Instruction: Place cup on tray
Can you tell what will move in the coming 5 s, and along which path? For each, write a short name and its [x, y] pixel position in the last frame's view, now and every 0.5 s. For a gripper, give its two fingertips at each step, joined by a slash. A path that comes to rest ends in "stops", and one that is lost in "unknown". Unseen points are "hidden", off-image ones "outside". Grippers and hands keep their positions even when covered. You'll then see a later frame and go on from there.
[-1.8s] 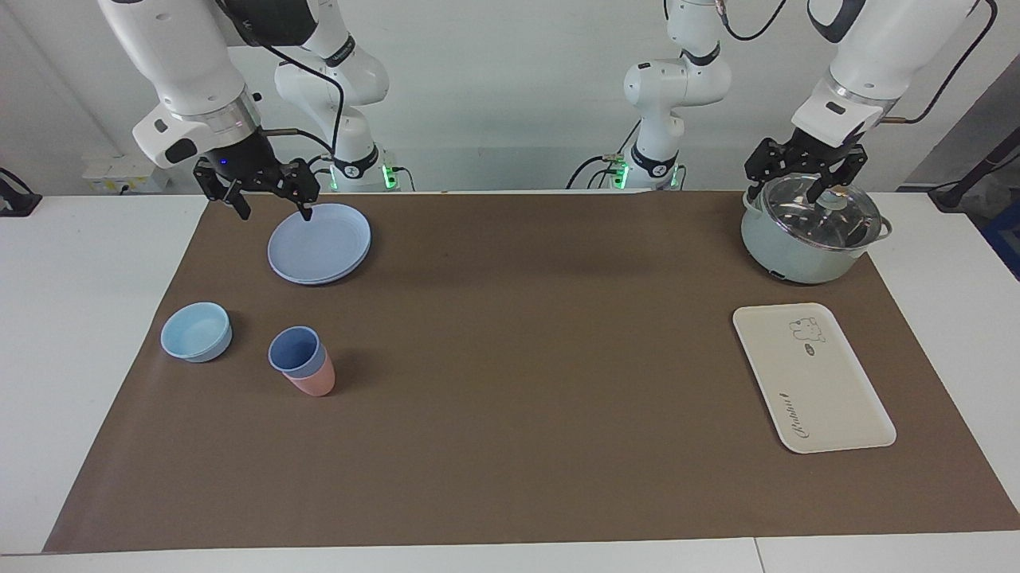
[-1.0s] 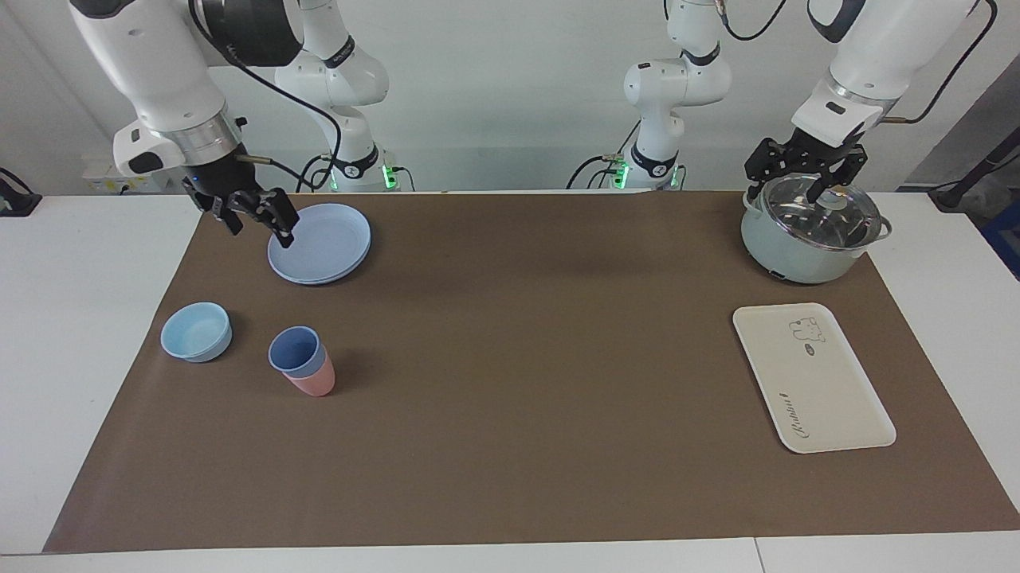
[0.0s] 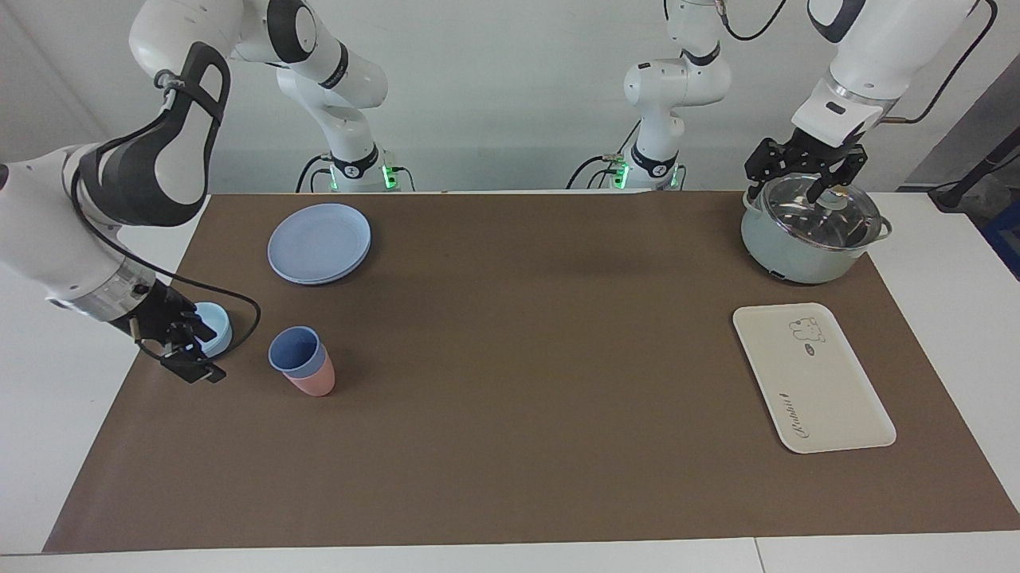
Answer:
blue cup: [301, 358] [301, 358] [301, 358] [301, 358] [301, 358] [301, 358] [370, 332] [501, 277] [550, 256] [581, 253] [582, 251]
pink cup: [309, 369] [309, 369] [309, 369] [309, 369] [309, 369] [309, 369] [374, 347] [498, 297] [544, 277] [571, 273] [572, 271]
robot's right gripper: [213, 341]/[221, 378] [249, 372]/[248, 412] [288, 372]/[288, 412] [297, 361]/[298, 401] [307, 356]/[307, 397] [330, 353]/[330, 388] [411, 324]/[421, 356] [496, 281]/[511, 310] [542, 265]/[556, 295] [570, 258]/[579, 289] [569, 258]/[579, 289]

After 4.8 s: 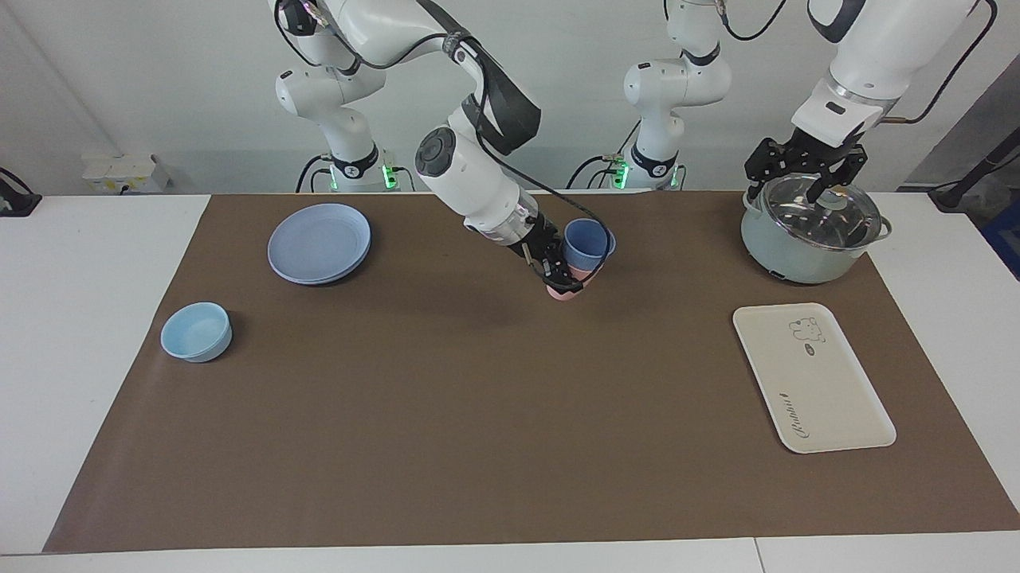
blue cup: [582, 251] [582, 251] [581, 252] [580, 253] [578, 255] [576, 257] [574, 258] [593, 235] [675, 228] [800, 283] [804, 318]
pink cup: [572, 271] [572, 271] [572, 271] [569, 272] [567, 274] [566, 276] [564, 277] [561, 279] [518, 299] [430, 338] [357, 352]
robot's left gripper: [756, 194]/[810, 197] [753, 194]/[808, 197] [700, 202]/[748, 203] [643, 240]/[682, 240] [604, 230]/[642, 232] [593, 239]/[626, 242] [583, 258]/[598, 258] [600, 242]/[602, 242] [701, 201]/[702, 201] [823, 281]/[825, 280] [839, 337]/[840, 337]
robot's right gripper: [570, 257]/[579, 288] [569, 258]/[578, 289] [568, 258]/[578, 289] [566, 261]/[575, 292] [565, 262]/[573, 293] [564, 263]/[572, 294] [563, 263]/[572, 294] [560, 265]/[568, 296] [532, 286]/[535, 320] [433, 327]/[425, 363] [342, 346]/[328, 380]

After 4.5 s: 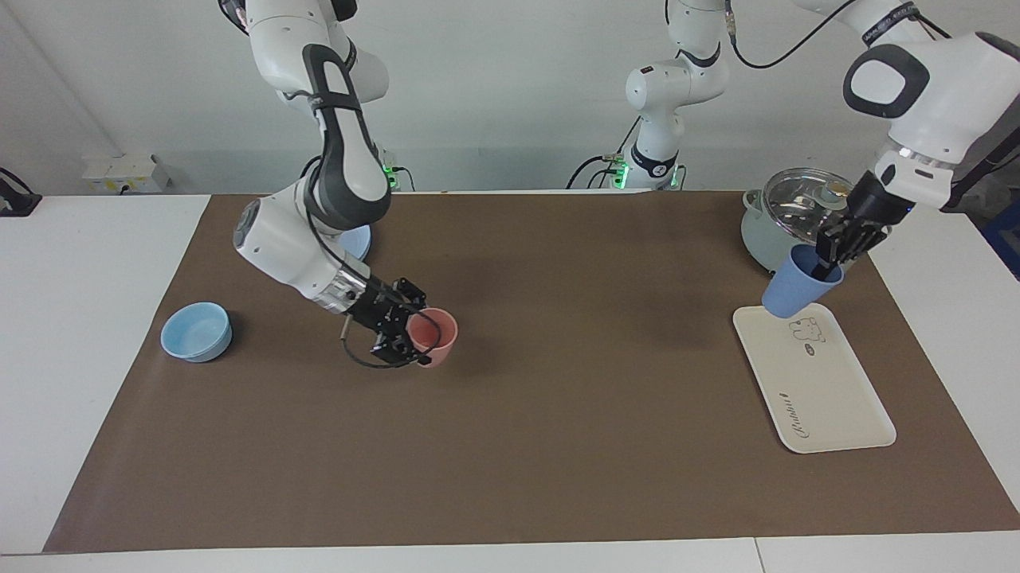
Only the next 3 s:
blue cup: [800, 282] [804, 317] [806, 345] stops
pink cup: [432, 337] [359, 351] [297, 365] [287, 374] stops
robot's left gripper: [822, 277]/[823, 277] [840, 337]/[841, 337] [825, 340]/[849, 337] [807, 288]/[862, 294] [753, 247]/[809, 254] [772, 194]/[830, 200] [772, 200]/[829, 206]
robot's right gripper: [436, 326]/[429, 362] [345, 345]/[330, 379] [317, 352]/[301, 385] [301, 365]/[276, 402] [264, 356]/[248, 391] [234, 315]/[260, 335] [278, 261]/[326, 266]

